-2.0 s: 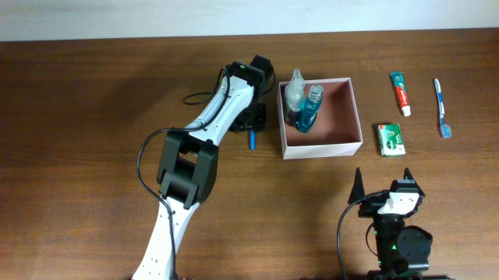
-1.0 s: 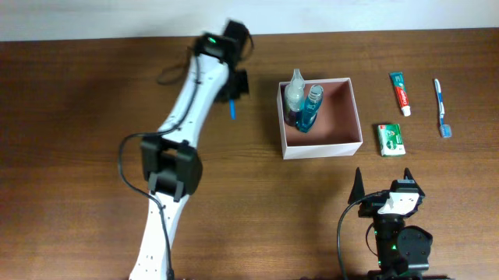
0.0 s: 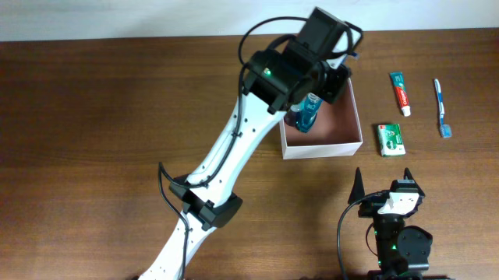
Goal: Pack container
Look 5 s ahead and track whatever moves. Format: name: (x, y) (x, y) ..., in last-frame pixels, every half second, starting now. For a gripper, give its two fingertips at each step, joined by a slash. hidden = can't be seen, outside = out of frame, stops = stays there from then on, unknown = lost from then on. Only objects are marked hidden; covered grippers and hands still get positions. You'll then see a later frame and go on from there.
blue razor: (343, 66) (345, 88) (343, 111) (342, 132) stops
robot's left gripper: (337, 75)/(339, 76) (336, 90)/(338, 92) (331, 100)/(336, 103) (330, 101)/(338, 106) (303, 45)/(336, 66) (170, 42)/(216, 43) (126, 62)/(168, 53) (142, 95)/(179, 88) (143, 100)/(180, 93) stops
robot's right gripper: (359, 170)/(402, 170) (359, 170)/(401, 170) (359, 170)/(402, 170) (359, 170)/(402, 170) (359, 170)/(402, 170) (359, 170)/(402, 170) (359, 170)/(402, 170) (359, 170)/(402, 170) (356, 171)/(398, 170) (346, 170)/(389, 160) (376, 139)/(428, 127)

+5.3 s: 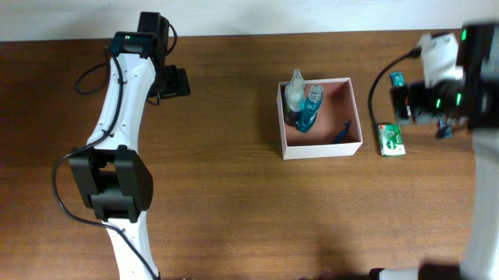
robot's right gripper: (393, 105)/(444, 90) (399, 101)/(442, 95) (392, 109)/(431, 103) (387, 125)/(423, 120) (380, 138)/(414, 133) (374, 149)/(407, 144) (375, 140)/(407, 135) (374, 141)/(406, 136) (373, 143)/(405, 137) (375, 144)/(405, 140) (385, 142)/(403, 141)

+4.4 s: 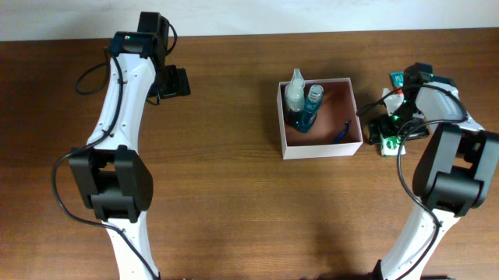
green soap box: (391, 140) (395, 140) (398, 138) (404, 120) (380, 79) (353, 85) (338, 101) stops
robot's right gripper: (373, 144)/(405, 140) (383, 143)/(404, 141) (386, 141)/(400, 140) (392, 122)/(406, 122) (364, 79)/(379, 77) (341, 87)/(355, 85) (328, 98)/(344, 95) (328, 94)/(347, 91) (356, 56)/(388, 52) (384, 89)/(418, 89) (379, 92)/(412, 88)

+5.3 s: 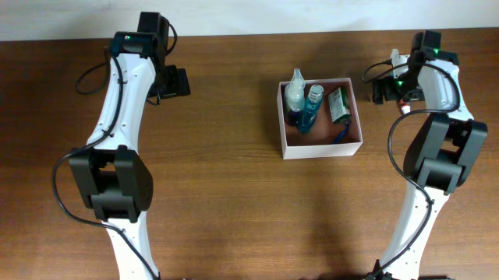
red and teal toothpaste tube: (400, 93) (400, 93) (400, 93) (400, 93) (401, 93) (398, 93) (387, 72) (379, 55) (378, 50) (356, 94) (348, 105)
robot's right gripper: (375, 101)/(406, 97) (385, 102)/(414, 100) (388, 99)/(413, 97) (390, 100)/(409, 98) (394, 100)/(404, 100) (395, 100)/(398, 100) (401, 76)/(404, 77) (368, 67)/(372, 67) (376, 57)/(378, 57) (356, 107)/(359, 107) (348, 110)/(351, 110)

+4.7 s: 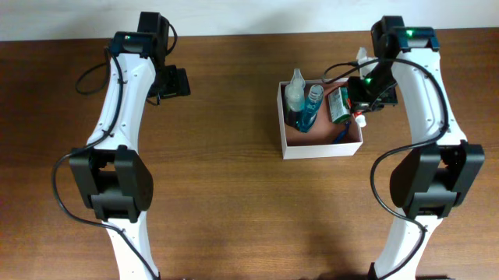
red and teal toothpaste tube: (352, 105) (345, 105) (313, 136) (311, 139) stops
blue and white toothbrush: hidden hidden (441, 108) (441, 108) (441, 108) (441, 108) (441, 108) (440, 108) (439, 108) (436, 103) (423, 78)
robot's right gripper: (353, 112)/(356, 112) (345, 106)/(350, 106) (338, 103)/(348, 104) (386, 75)/(416, 79) (441, 66)/(482, 69) (421, 97)/(456, 96) (427, 109)/(459, 110) (422, 111)/(451, 112) (432, 111)/(442, 111) (437, 111)/(437, 111) (446, 82)/(446, 82)

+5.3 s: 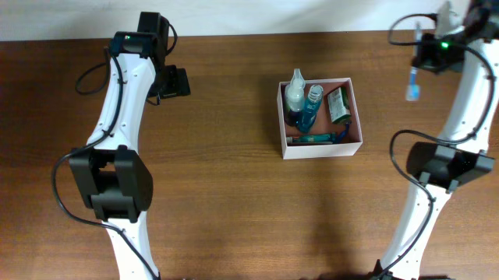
blue and white toothbrush: (415, 62) (366, 52) (354, 78) (342, 96) (332, 105) (322, 114) (323, 120) stops
robot's right gripper: (417, 65)/(418, 65) (366, 49)/(366, 49) (352, 84)/(352, 84) (339, 95)/(339, 95) (334, 100)/(335, 100) (324, 100)/(331, 103) (325, 97)/(334, 102) (383, 107)/(395, 117) (398, 91)/(433, 113) (407, 162)/(453, 181) (401, 185)/(448, 204)

